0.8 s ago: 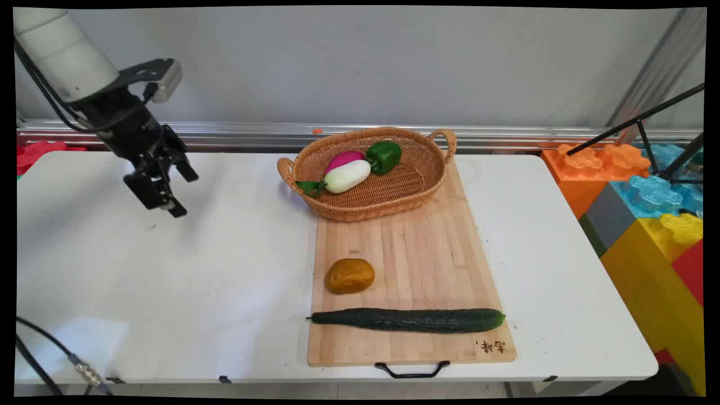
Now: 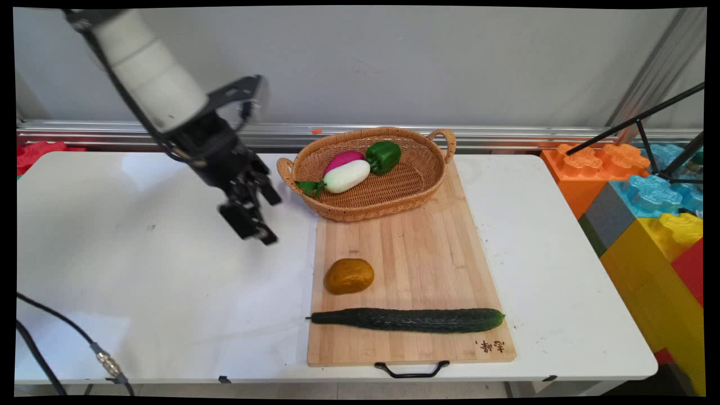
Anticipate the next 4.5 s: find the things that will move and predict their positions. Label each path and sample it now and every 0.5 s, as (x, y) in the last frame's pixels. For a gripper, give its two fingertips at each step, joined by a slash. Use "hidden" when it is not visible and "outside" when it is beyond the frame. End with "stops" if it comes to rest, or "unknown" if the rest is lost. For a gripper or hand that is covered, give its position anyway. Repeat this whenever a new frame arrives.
yellow-brown potato: (350, 276) (350, 276) (350, 276) (350, 276) (351, 275) (368, 259) (396, 216) (427, 162) (413, 162) (415, 169)
robot gripper: (272, 242)/(278, 202) (299, 259)/(301, 219) (326, 276)/(325, 235) (352, 292)/(347, 251) (360, 288)/(355, 258) (379, 270)/(372, 246) (408, 225)/(399, 205) (439, 168)/(430, 154) (423, 168)/(415, 152) (431, 171)/(415, 151)

